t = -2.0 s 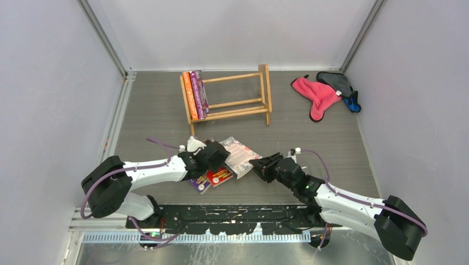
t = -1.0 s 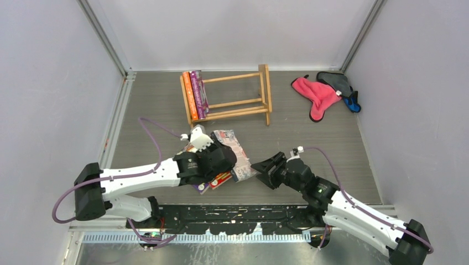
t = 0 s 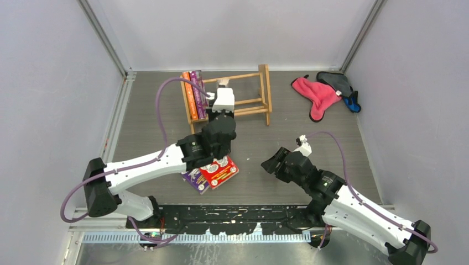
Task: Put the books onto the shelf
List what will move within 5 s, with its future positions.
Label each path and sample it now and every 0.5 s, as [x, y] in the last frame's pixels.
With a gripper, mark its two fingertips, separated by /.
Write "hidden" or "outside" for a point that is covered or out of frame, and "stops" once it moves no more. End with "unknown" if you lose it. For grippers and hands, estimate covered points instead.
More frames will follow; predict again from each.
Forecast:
pale floral book with grey spine: [224, 105] [214, 98] [208, 93] stops
robot's left gripper: [219, 104]/[225, 104] [206, 82]/[211, 81] [206, 84]/[211, 83] [207, 80]/[212, 80] [205, 85]/[210, 84] [204, 87]/[208, 87] [203, 89]/[210, 88] [202, 86]/[210, 85] [196, 81]/[204, 79] [184, 103]/[192, 100] [177, 135]/[183, 132]
robot's right gripper: [262, 164]/[273, 170] [262, 159]/[273, 164] [260, 154]/[271, 160] [259, 152]/[270, 157] [259, 152]/[270, 157] [259, 153]/[270, 158] [261, 155]/[272, 160] [262, 155]/[272, 160] [262, 155]/[273, 160] [247, 133]/[253, 135] [229, 100]/[229, 100]

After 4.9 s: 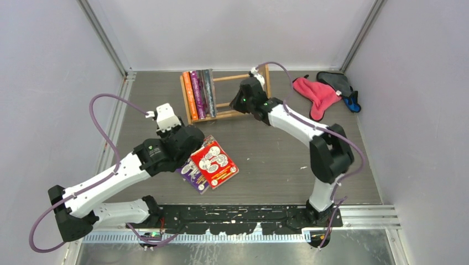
robot's left gripper: [177, 132]/[184, 129] [176, 155]/[183, 152] [181, 164]/[188, 160] [187, 165]/[193, 160] [187, 166]/[193, 161] [190, 167]/[197, 162] [192, 169]/[199, 163] [196, 166]/[202, 160] [197, 165]/[203, 158] [198, 164]/[204, 158] [203, 161]/[206, 158]
robot's right gripper: [232, 104]/[232, 104] [212, 89]/[212, 89] [209, 91]/[209, 92] [213, 105]/[213, 105] [210, 105]/[210, 105] [219, 104]/[223, 105] [225, 109]/[230, 111] [221, 130]/[226, 131] [223, 153]/[227, 153] [223, 159]/[226, 159] [222, 158]/[225, 159]

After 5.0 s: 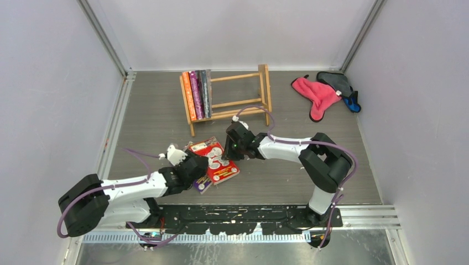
red book: [215, 161] [216, 161] [222, 155] [227, 136] [227, 113] [224, 96] [218, 89] [217, 87] [214, 90] [213, 92] [210, 93]
robot's left gripper: [202, 162]/[206, 158] [205, 159]/[207, 157] [214, 154]/[217, 153] [224, 139]/[227, 138] [225, 115]/[229, 115] [220, 93]/[223, 94] [215, 85]/[218, 85] [214, 82]/[217, 82] [210, 85]/[213, 85] [209, 87]/[212, 86] [207, 88]/[210, 88]
robot's right gripper: [222, 158]/[225, 159] [224, 160]/[228, 161] [232, 152]/[240, 153] [247, 151]/[256, 153] [251, 150]/[260, 152] [251, 146]/[260, 148] [252, 141]/[261, 143] stops

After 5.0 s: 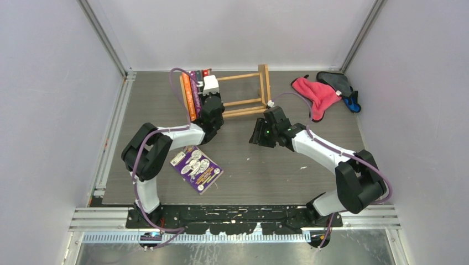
robot's left gripper: [207, 88]/[210, 88] [204, 89]/[211, 87] [200, 86]/[208, 84] [191, 80]/[198, 78] [175, 90]/[182, 87] [168, 112]/[175, 109] [164, 122]/[171, 118] [162, 129]/[169, 125] [165, 141]/[174, 135] [166, 162]/[179, 151] [169, 176]/[180, 163]
robot's right gripper: [251, 141]/[259, 143] [250, 141]/[259, 143] [249, 139]/[258, 141] [241, 122]/[249, 125] [225, 94]/[227, 94] [215, 95]/[215, 96] [212, 97]/[212, 97] [215, 97]/[221, 98] [224, 101]/[234, 103] [218, 136]/[231, 135] [215, 152]/[228, 151]

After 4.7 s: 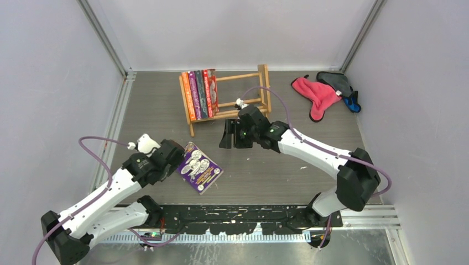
robot's left gripper: [167, 169]/[180, 157] [171, 178]/[181, 165] [177, 178]/[185, 165] [178, 181]/[187, 168] [179, 183]/[188, 171] [179, 185]/[188, 173] [179, 186]/[187, 174] [175, 188]/[185, 174] [175, 185]/[184, 170] [178, 181]/[185, 167] [179, 177]/[184, 165]
robot's right gripper: [220, 146]/[233, 145] [214, 157]/[227, 156] [211, 161]/[224, 161] [210, 166]/[223, 166] [206, 170]/[218, 170] [203, 173]/[214, 173] [208, 175]/[213, 175] [209, 175]/[211, 175] [211, 173]/[214, 174] [210, 170]/[212, 172] [208, 169]/[210, 172]

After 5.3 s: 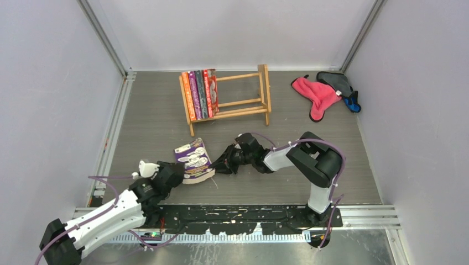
purple book with white bubbles: [194, 161] [194, 161] [196, 162] [198, 164] [200, 165] [203, 162] [206, 159] [208, 156] [210, 154] [212, 152] [215, 152]
robot's left gripper: [180, 170]/[182, 165] [180, 168]/[181, 164] [180, 167]/[182, 163] [183, 167]/[186, 164] [189, 162]/[193, 160] [188, 157]/[193, 156] [194, 155]/[198, 155] [195, 152]/[200, 152] [195, 151]/[198, 149] [196, 152]/[198, 149] [199, 151]/[201, 148]
robot's right gripper: [209, 168]/[211, 171] [209, 167]/[215, 173] [224, 164]/[235, 166] [229, 163]/[243, 161] [228, 163]/[247, 161] [238, 146]/[255, 149] [235, 136]/[249, 140] [230, 145]/[240, 152] [227, 142]/[233, 150] [223, 142]/[228, 150] [222, 145]/[226, 154]

